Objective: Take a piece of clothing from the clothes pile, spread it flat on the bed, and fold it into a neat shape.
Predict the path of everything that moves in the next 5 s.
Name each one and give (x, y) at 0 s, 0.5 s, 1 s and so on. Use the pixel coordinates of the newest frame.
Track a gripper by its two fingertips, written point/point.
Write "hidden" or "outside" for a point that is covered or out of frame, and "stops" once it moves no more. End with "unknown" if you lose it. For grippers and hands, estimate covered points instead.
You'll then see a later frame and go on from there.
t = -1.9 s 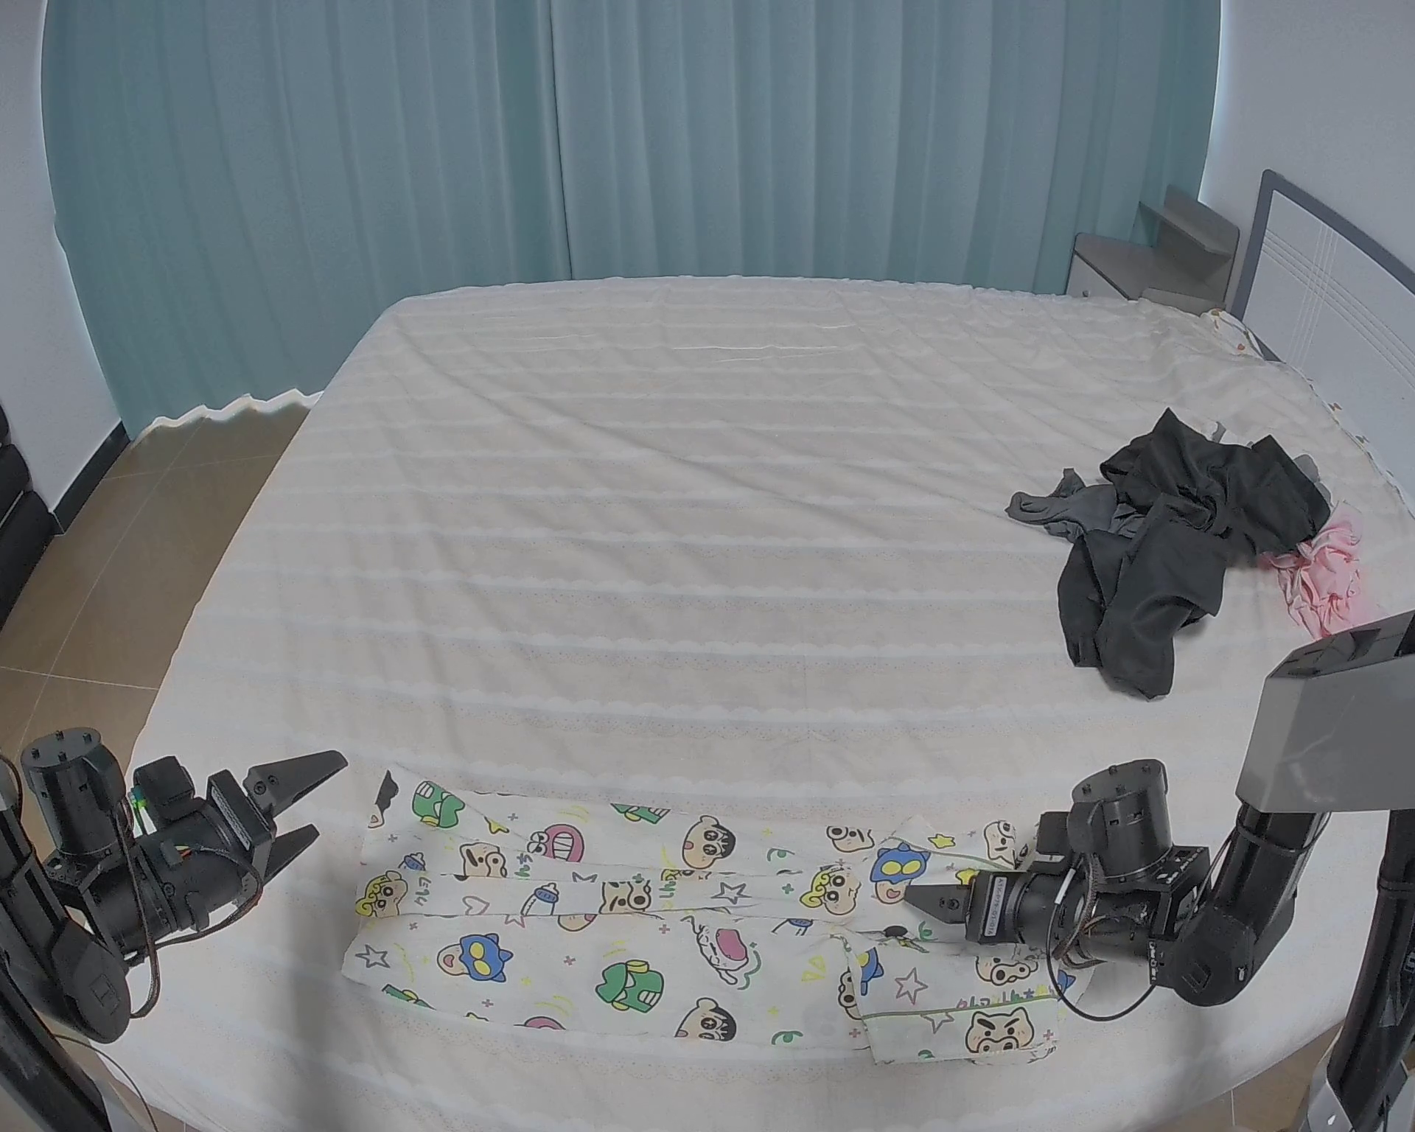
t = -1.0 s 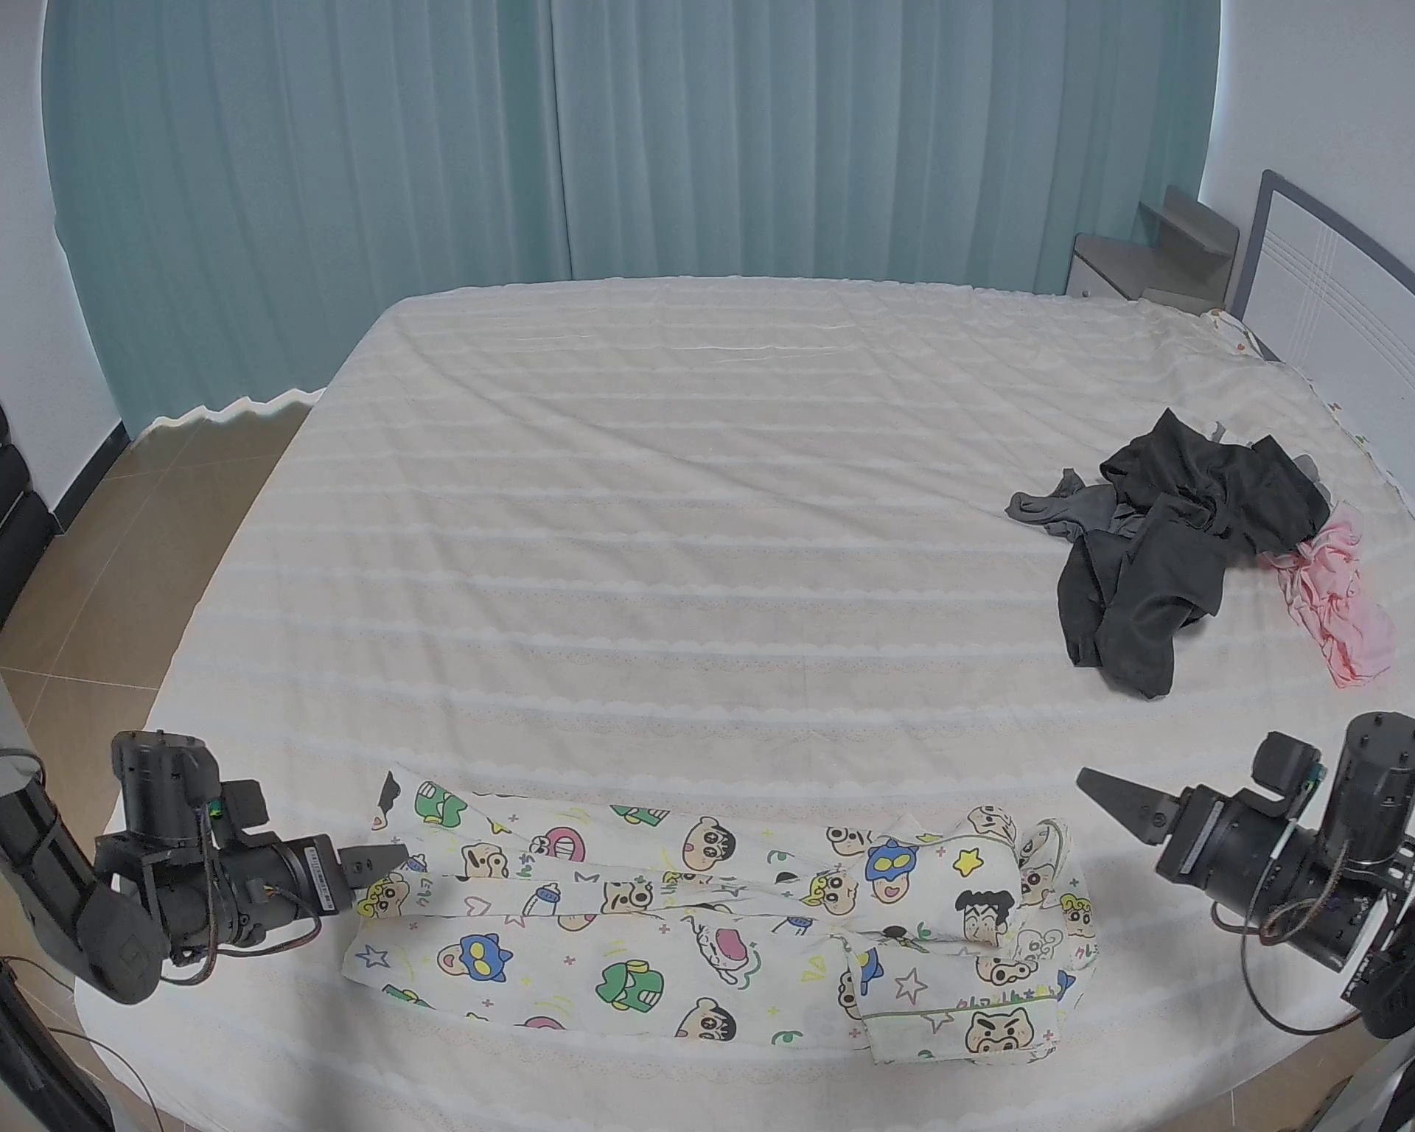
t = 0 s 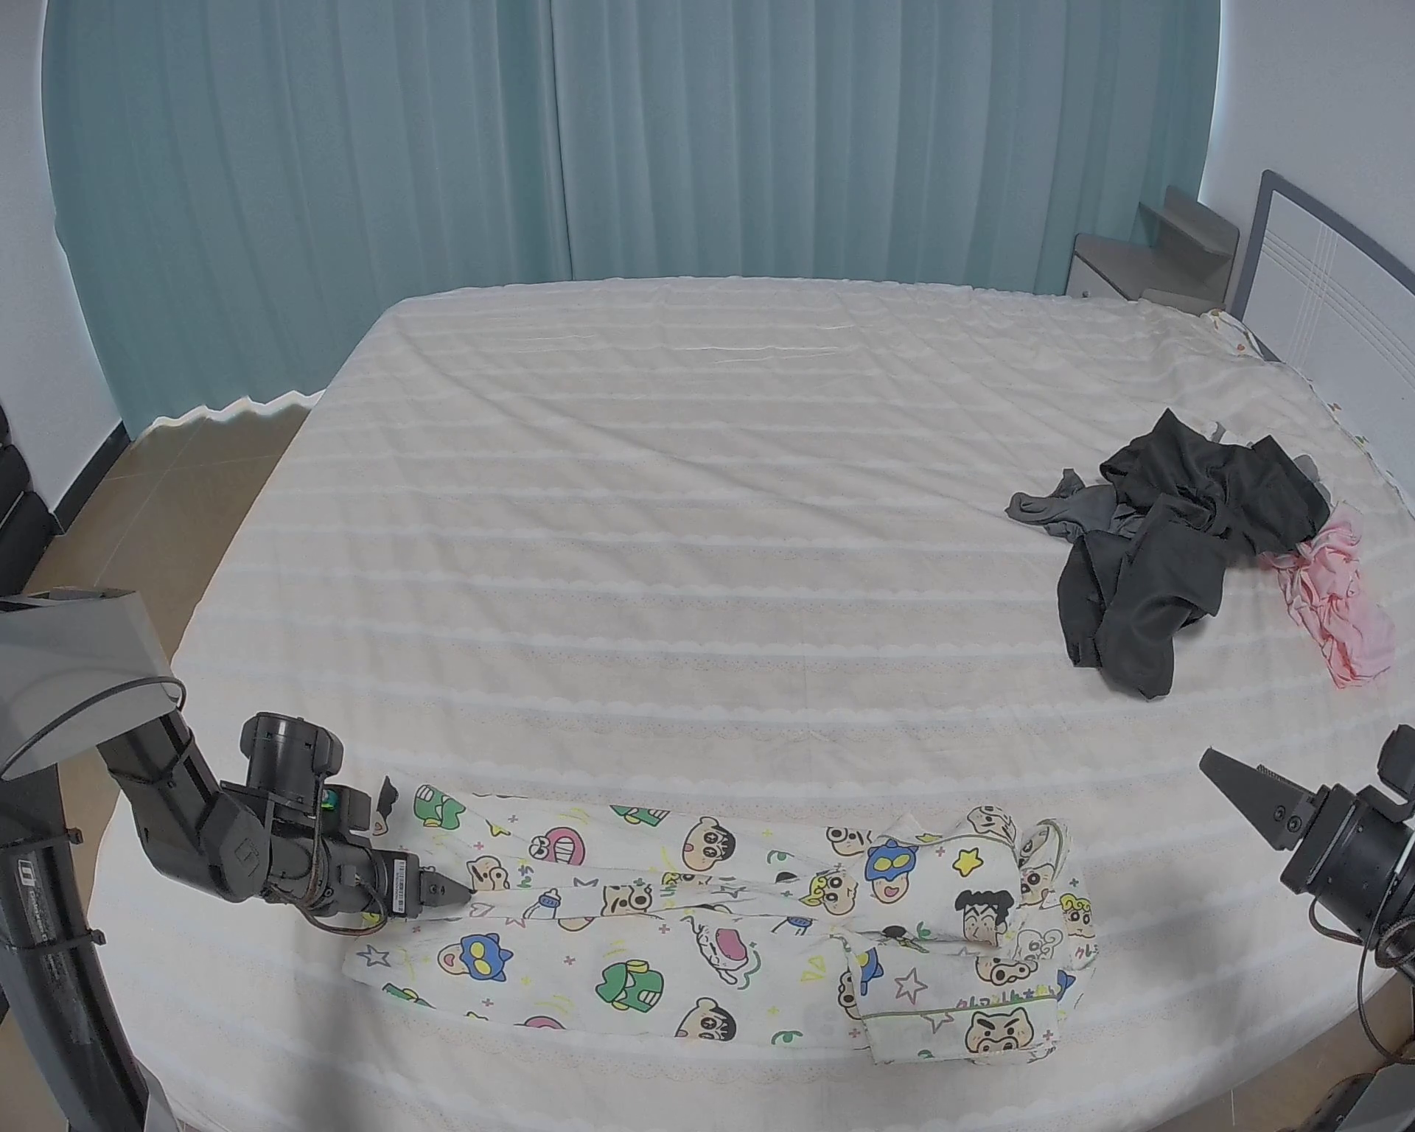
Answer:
white cartoon-print shirt: (721, 924) (680, 920) (638, 915) (597, 911) (493, 889) (483, 879) (536, 876) (597, 905) (612, 903) (619, 897) (635, 889)
robot's left gripper: (377, 881)/(461, 890) (429, 898)/(433, 898) (361, 867)/(365, 867) (264, 835)/(268, 834) (151, 778)/(154, 776) (162, 752)/(166, 750) (359, 741)/(365, 740) (649, 795)/(656, 793) (631, 828)/(739, 806) (522, 807)/(641, 768) (428, 851)/(526, 803)
robot's right gripper: (1215, 744)/(1260, 764) (1210, 752)/(1255, 770) (1211, 751)/(1255, 769) (1210, 751)/(1255, 770) (1211, 749)/(1256, 767) (1212, 748)/(1257, 767) (1212, 749)/(1256, 767) (1207, 755)/(1251, 771) (1206, 757)/(1251, 773) (1205, 760)/(1249, 775) (1196, 773)/(1243, 786)

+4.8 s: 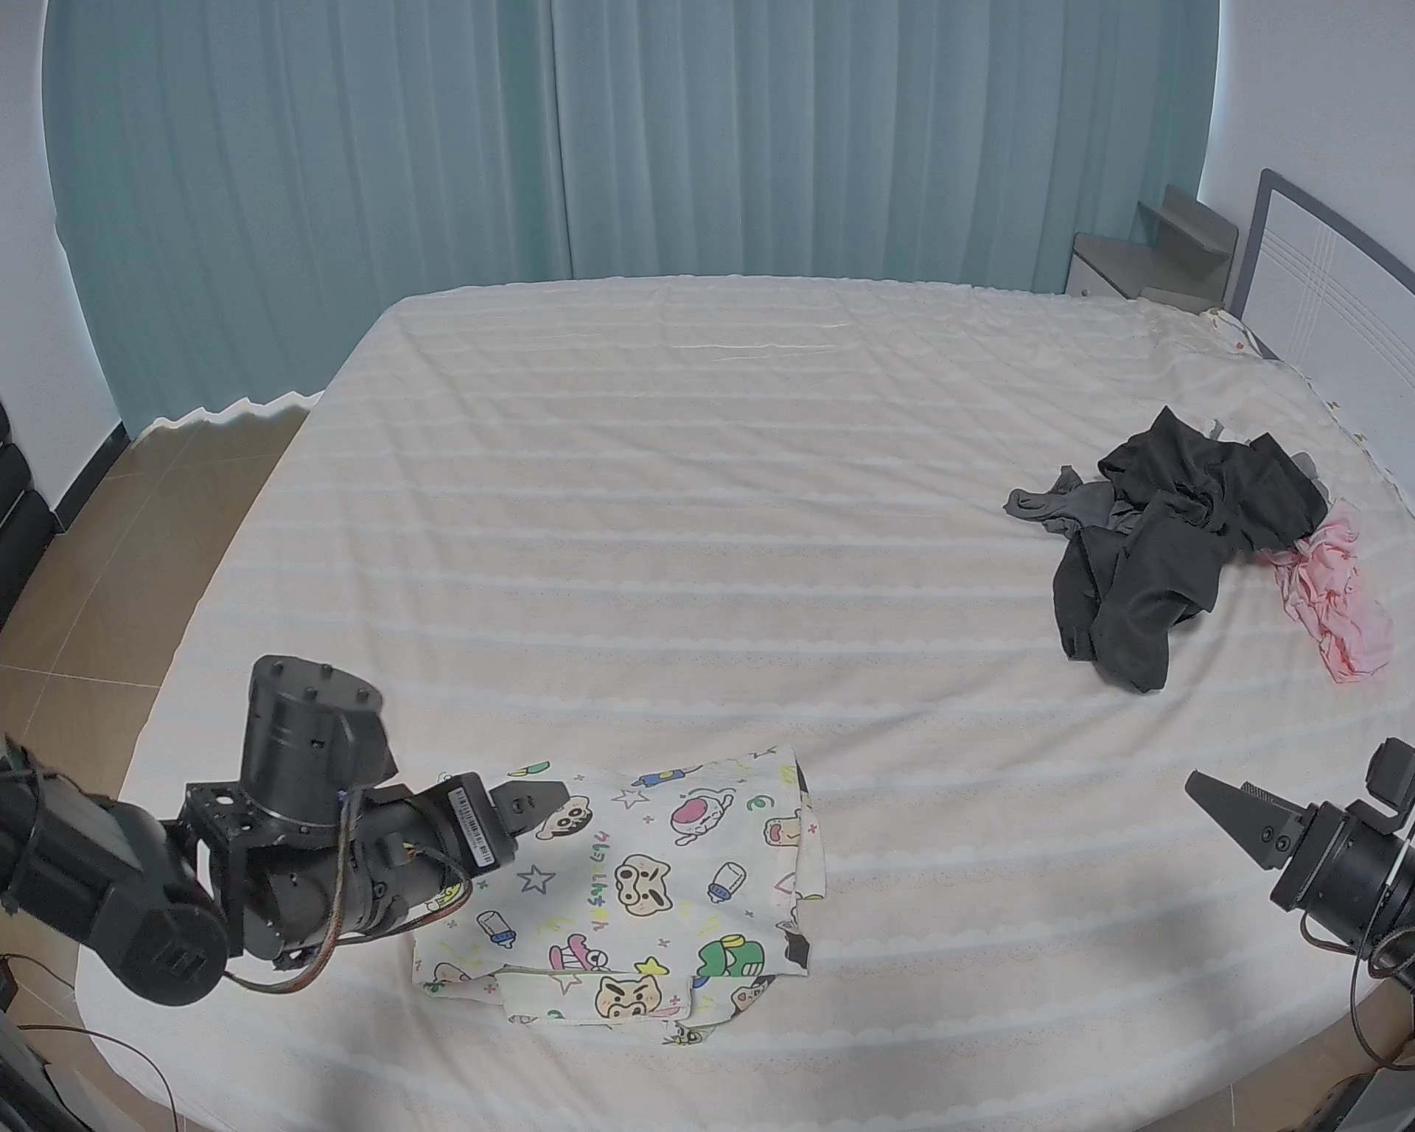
white cartoon-print shirt: (619, 893) (658, 884) (697, 874) (736, 865) (778, 875) (778, 875) (781, 875) (792, 875) stops
robot's left gripper: (450, 837)/(556, 789) (420, 857)/(507, 796) (401, 852)/(482, 788) (380, 847)/(455, 780) (377, 850)/(451, 782) (379, 852)/(454, 785) (379, 852)/(454, 785) (379, 853)/(453, 785) (383, 860)/(458, 794) (447, 852)/(535, 802) (553, 840)/(635, 815)
robot's right gripper: (1201, 766)/(1246, 781) (1174, 803)/(1223, 811) (1025, 865)/(1096, 860) (889, 874)/(975, 871) (903, 884)/(986, 889) (904, 895)/(985, 900) (943, 913)/(946, 913) (978, 936)/(982, 936) (975, 968)/(994, 967) (946, 895)/(1026, 901) (903, 832)/(982, 849)

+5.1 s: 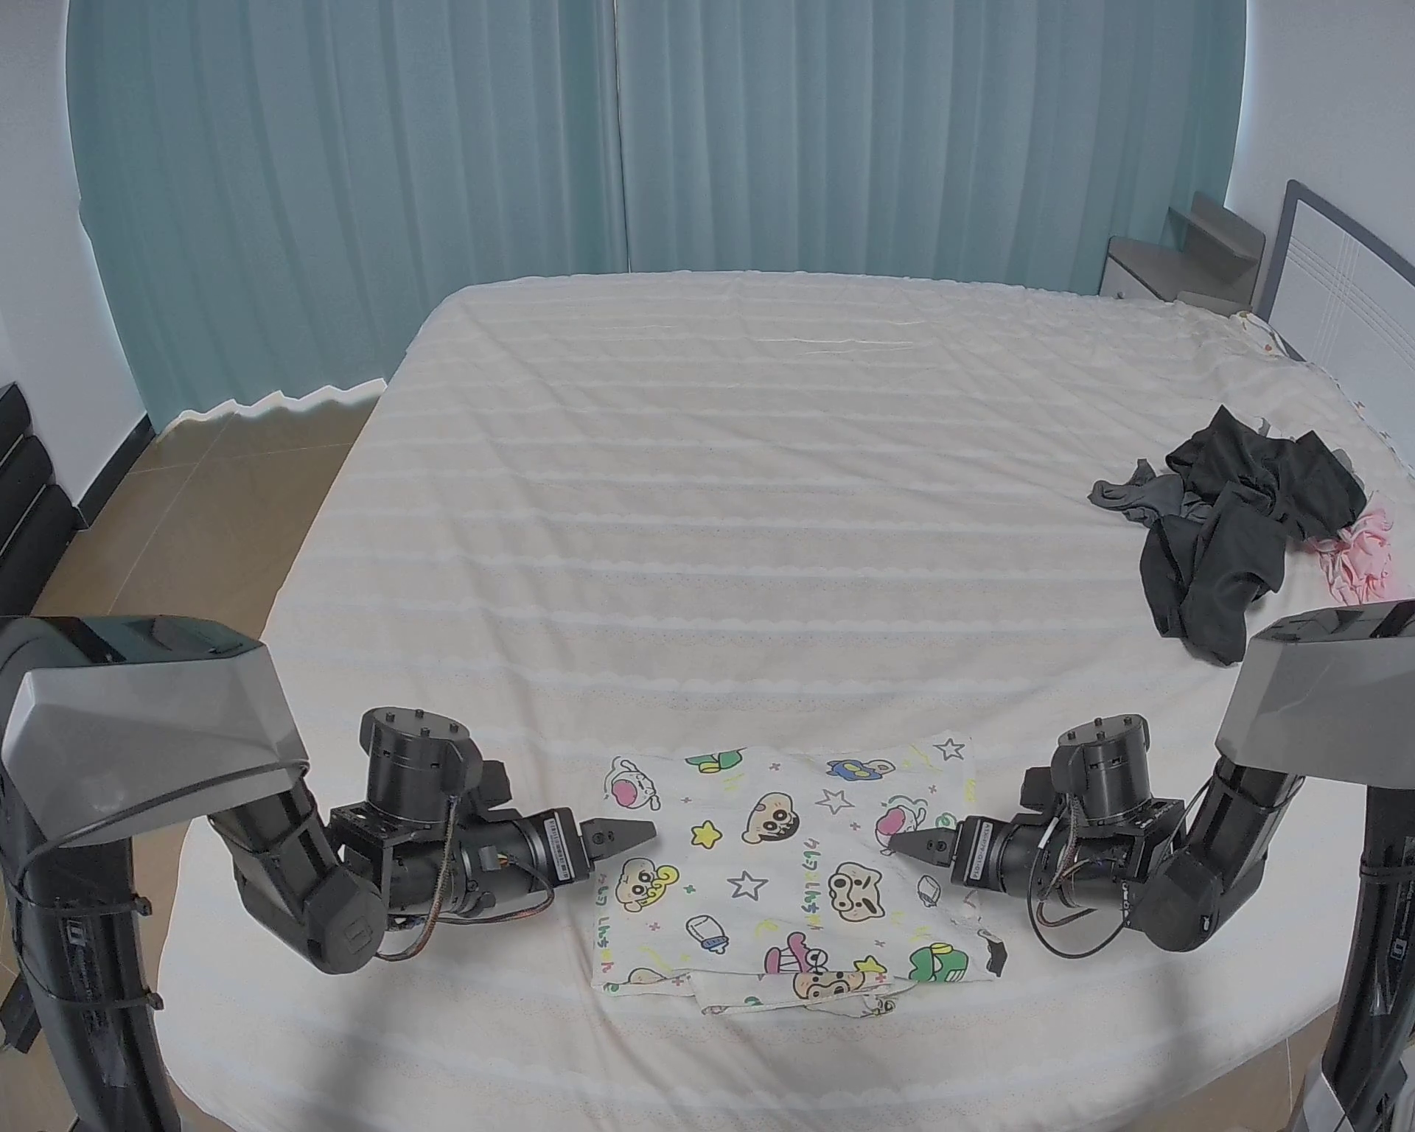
white cartoon-print shirt: (794, 878) (795, 877) (795, 876) (798, 870) (803, 855) (816, 848) (835, 847) (839, 856) (821, 878) (803, 900) (798, 909)
robot's left gripper: (563, 846)/(645, 822) (603, 857)/(685, 836) (654, 863)/(661, 862) (655, 859)/(663, 857) (657, 817)/(665, 814) (693, 809)/(701, 806) (715, 807)/(723, 804) (707, 823)/(715, 820) (686, 857)/(694, 854) (658, 868)/(666, 865) (629, 881)/(677, 865)
robot's right gripper: (893, 830)/(972, 846) (845, 856)/(922, 868) (863, 852)/(868, 854) (872, 824)/(876, 826) (886, 811)/(890, 814) (913, 801)/(917, 804) (939, 780)/(943, 783) (933, 814)/(938, 817) (913, 855)/(918, 857) (894, 890)/(899, 891) (871, 898)/(925, 911)

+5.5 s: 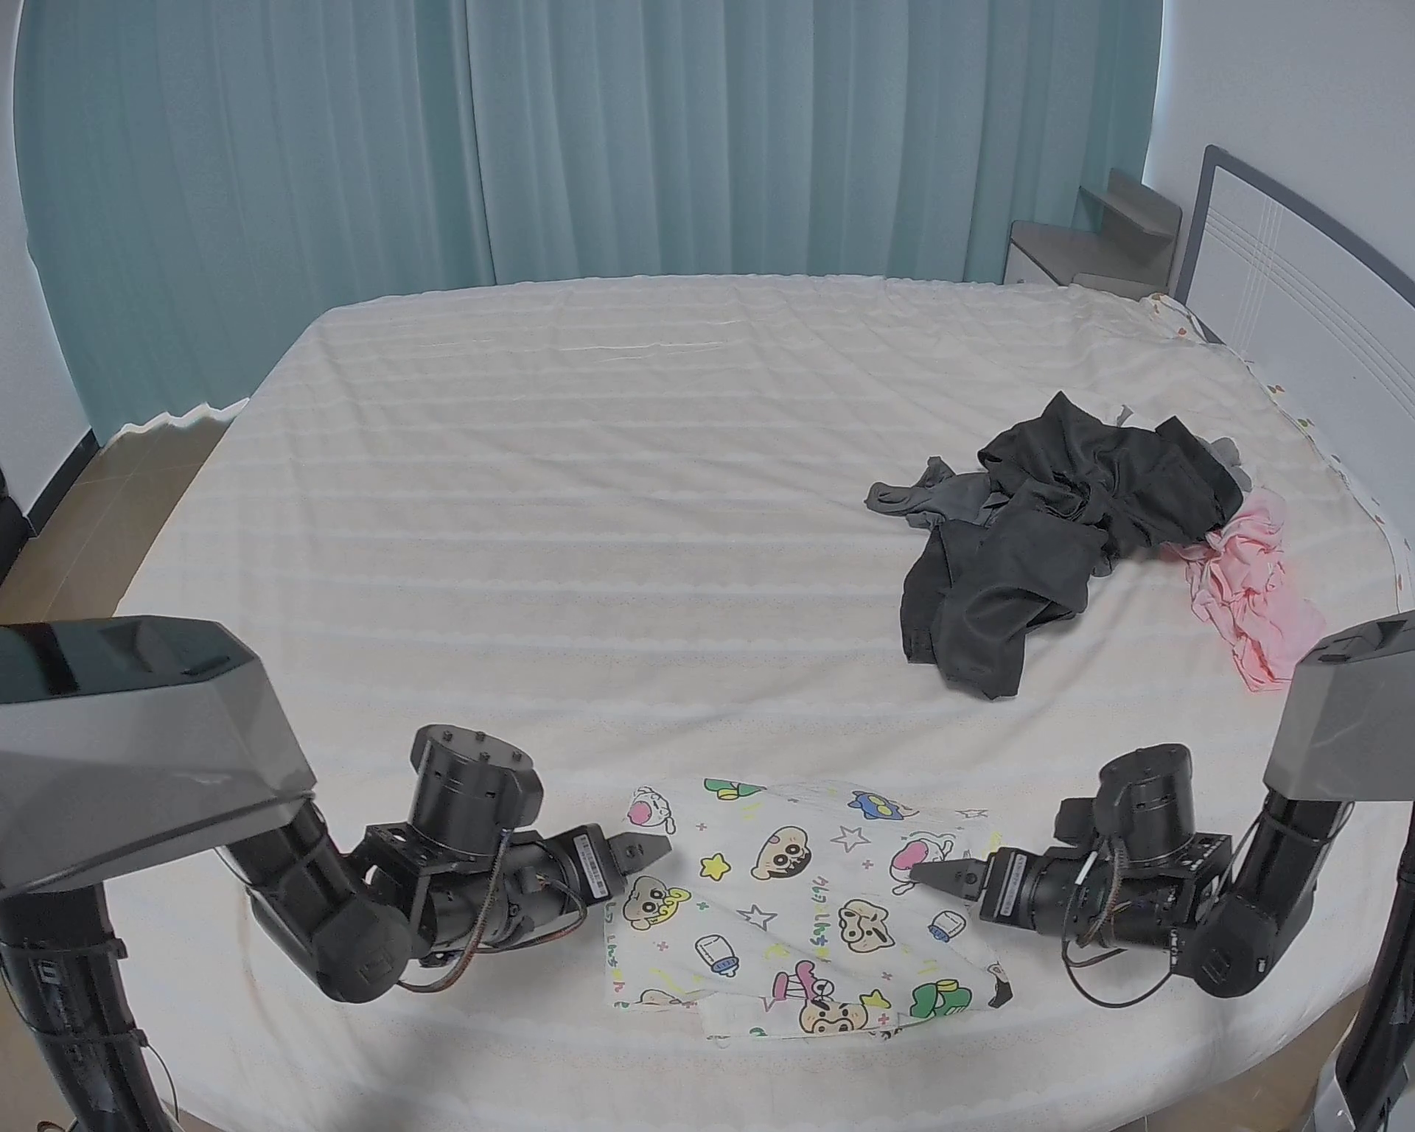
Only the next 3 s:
robot's left gripper: (565, 876)/(661, 840) (398, 741)/(499, 689) (102, 730)/(180, 672) outside/(8, 816) (64, 941)/(143, 970) (84, 954)/(165, 993) (85, 954)/(165, 994)
robot's right gripper: (913, 860)/(989, 882) (1080, 758)/(1155, 784) (1284, 765)/(1355, 779) (1381, 861)/outside (1303, 960)/(1382, 901) (1302, 963)/(1373, 906) (1318, 945)/(1388, 893)

